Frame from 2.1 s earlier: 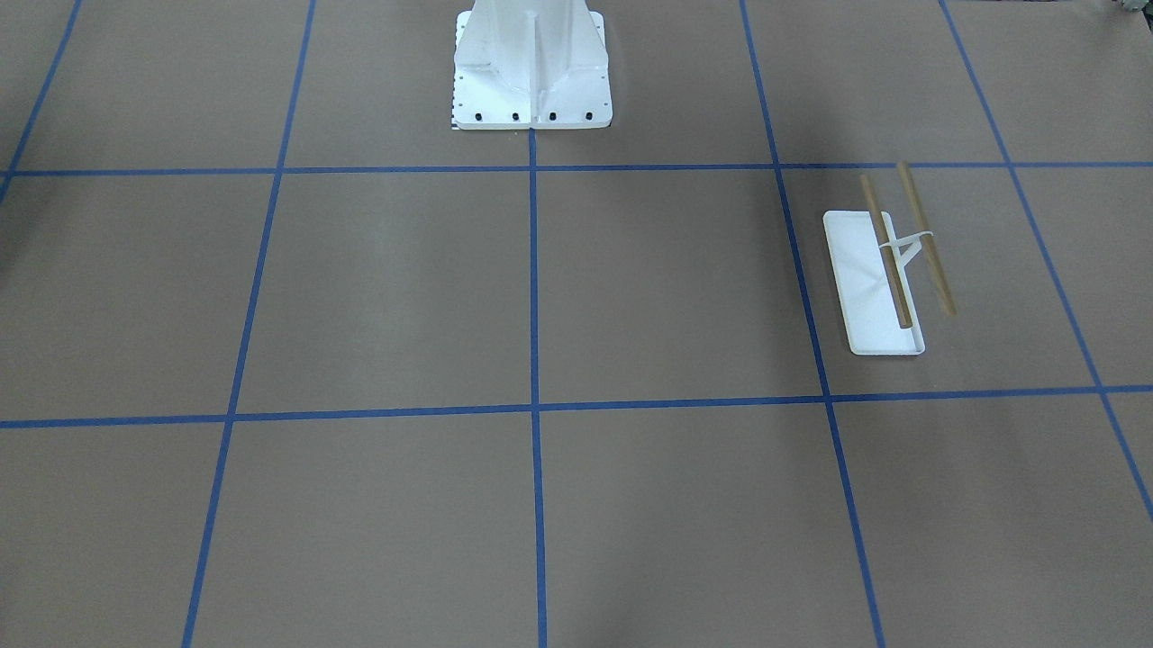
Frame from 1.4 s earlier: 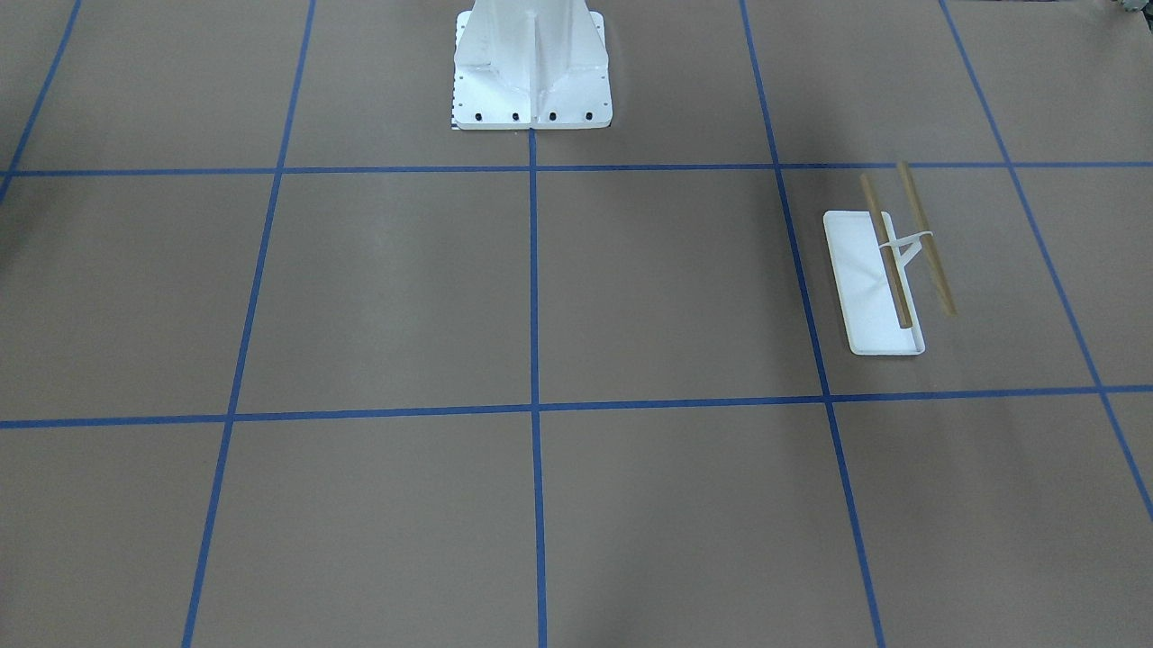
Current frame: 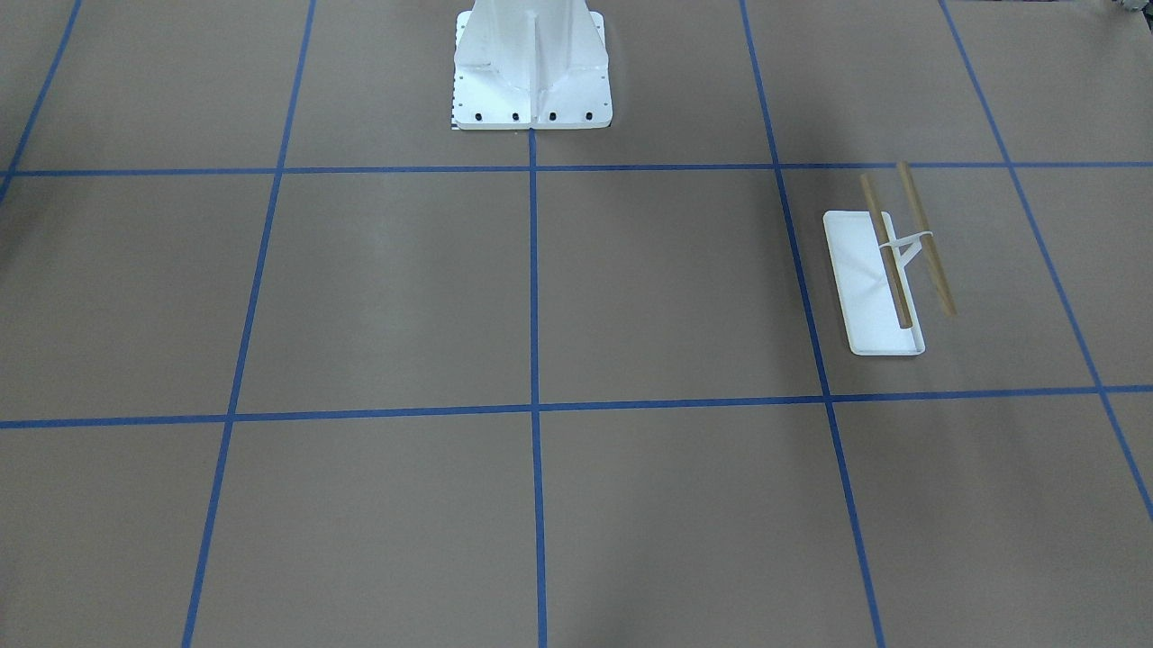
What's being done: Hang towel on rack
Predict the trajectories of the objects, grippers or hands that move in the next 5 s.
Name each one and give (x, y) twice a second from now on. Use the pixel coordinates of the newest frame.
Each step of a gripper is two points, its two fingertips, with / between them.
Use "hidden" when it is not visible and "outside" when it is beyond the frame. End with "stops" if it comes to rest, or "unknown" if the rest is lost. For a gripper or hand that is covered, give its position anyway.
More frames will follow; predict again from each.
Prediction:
grey and blue towel: hidden hidden hidden hidden hidden hidden (206, 374) (315, 358) (423, 342) (445, 321) (444, 321)
robot's left gripper: outside outside outside outside outside/(1133, 278) (970, 310)/(922, 331) (789, 291)/(751, 327) (664, 291)/(630, 320) (592, 305)/(566, 334) (563, 296)/(539, 326) (540, 283)/(517, 313)
robot's right gripper: outside outside outside outside outside outside (146, 368)/(145, 368) (285, 363)/(283, 363) (409, 328)/(408, 328) (442, 296)/(441, 296) (441, 299)/(440, 299)

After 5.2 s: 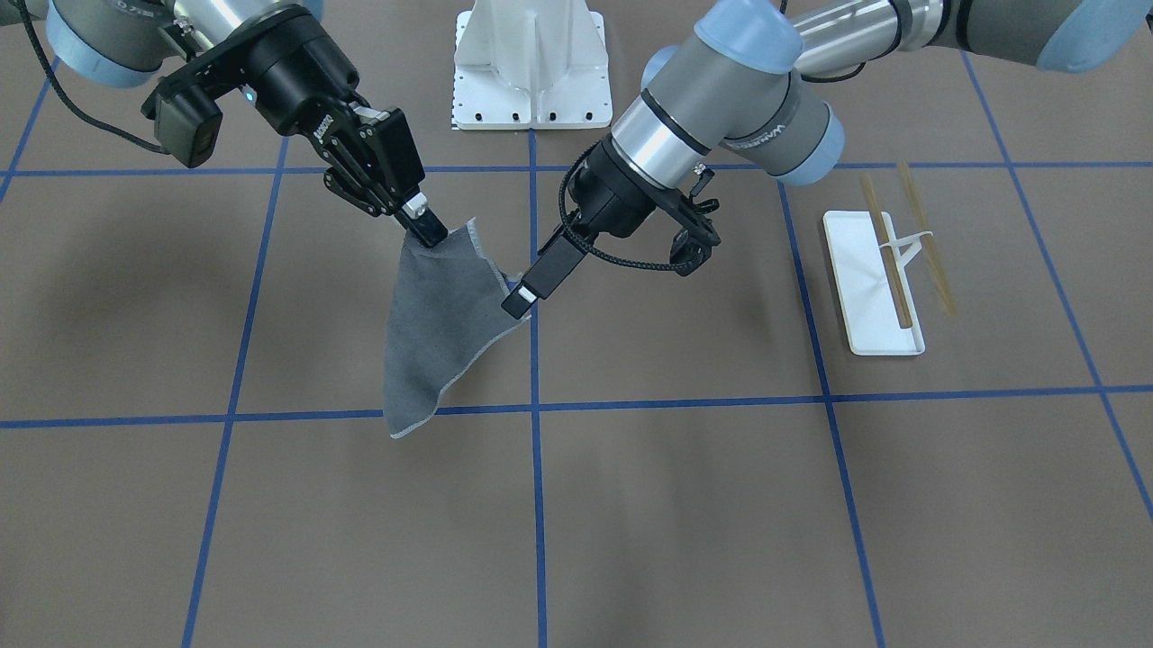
grey and blue towel: (443, 322) (445, 322) (443, 321) (441, 319) (479, 336) (540, 352) (647, 354) (768, 352) (819, 339) (867, 294) (890, 269)
robot's left gripper: (533, 279)/(511, 311) (517, 268)/(496, 302) (504, 277)/(490, 296) (500, 290)/(499, 291) (504, 294)/(504, 294) (579, 312)/(578, 313) (712, 327)/(712, 328) (800, 310)/(799, 311) (861, 290)/(860, 290) (904, 253)/(903, 253) (936, 224)/(935, 224)
robot's right gripper: (441, 302)/(440, 303) (443, 303)/(442, 303) (440, 304)/(439, 304) (430, 302)/(429, 303) (435, 299)/(420, 307) (397, 286)/(354, 311) (333, 310)/(285, 331) (295, 334)/(242, 350) (164, 374)/(89, 385) (38, 393)/outside outside

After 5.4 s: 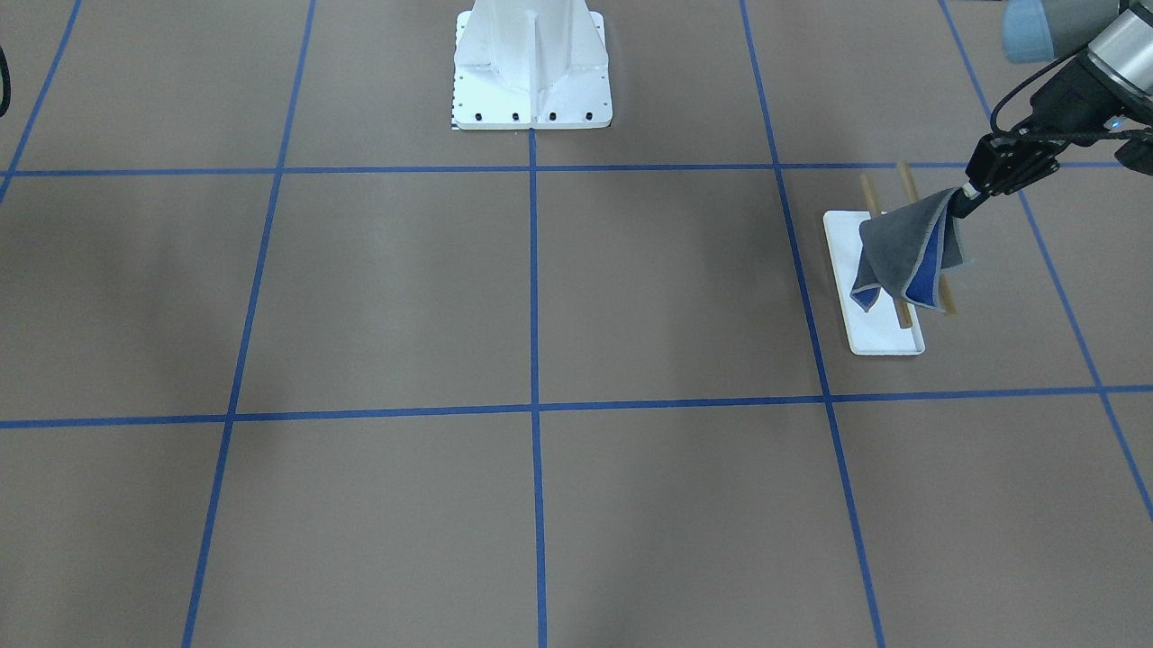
robot's left gripper: (951, 214)/(950, 213) (961, 216)/(960, 216) (972, 221)/(971, 221) (981, 230)/(980, 230) (983, 235)/(982, 235) (1000, 245)/(983, 243) (1033, 235)/(986, 228) (1074, 222)/(1025, 212) outside/(1134, 205) outside outside

